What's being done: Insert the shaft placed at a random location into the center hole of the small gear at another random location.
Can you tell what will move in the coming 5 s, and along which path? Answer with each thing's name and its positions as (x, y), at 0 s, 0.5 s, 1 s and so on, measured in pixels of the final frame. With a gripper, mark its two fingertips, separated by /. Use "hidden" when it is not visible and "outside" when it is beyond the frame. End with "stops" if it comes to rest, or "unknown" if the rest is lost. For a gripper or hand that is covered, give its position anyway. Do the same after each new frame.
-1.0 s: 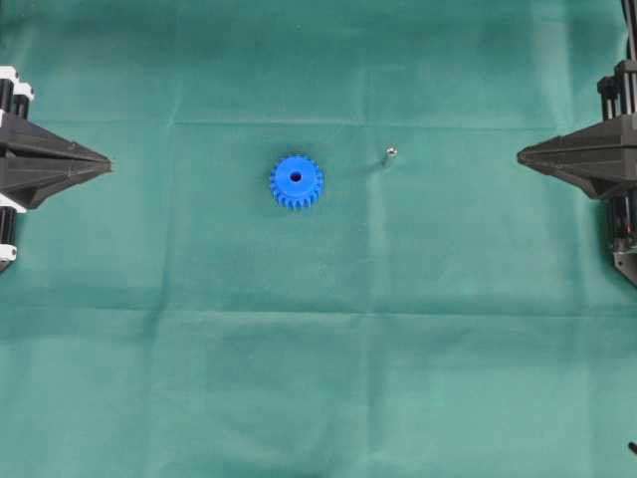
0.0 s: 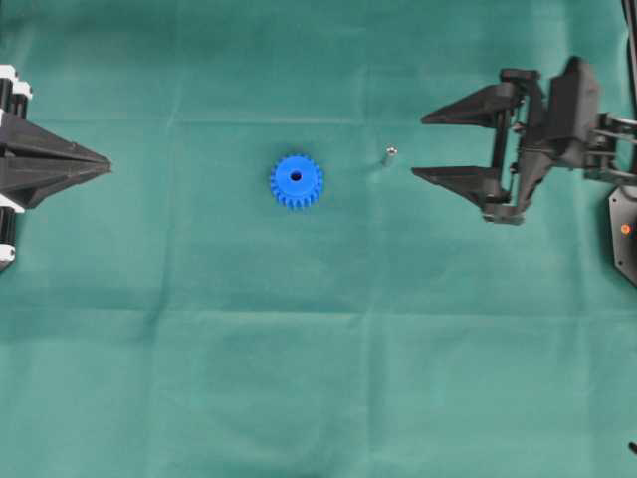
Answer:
small metal shaft: (389, 156) (389, 156) (389, 156) (389, 151) (387, 145) (370, 143) (328, 153) (300, 159) (296, 163) (296, 170) (296, 173)
right gripper: (421, 121)/(412, 170) (400, 116)/(388, 161) (390, 126)/(381, 160) (385, 137)/(382, 149) (383, 131)/(380, 143) (367, 129)/(364, 141) (324, 140)/(321, 152) (294, 146)/(292, 160) (288, 150)/(286, 164) (289, 157)/(286, 170) (289, 161)/(286, 173)

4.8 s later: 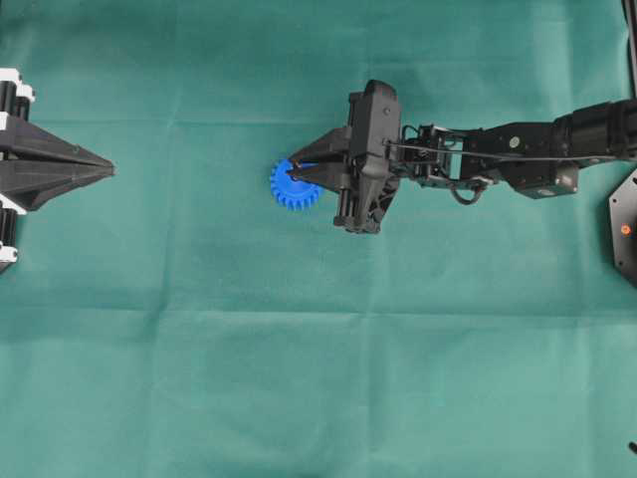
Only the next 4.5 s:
right gripper: (289, 159)/(286, 172) (289, 163)/(287, 176) (290, 165)/(288, 177) (289, 158)/(284, 184) (285, 143)/(278, 184) (298, 133)/(290, 176) (353, 127)/(346, 171) (379, 128)/(371, 171) stops

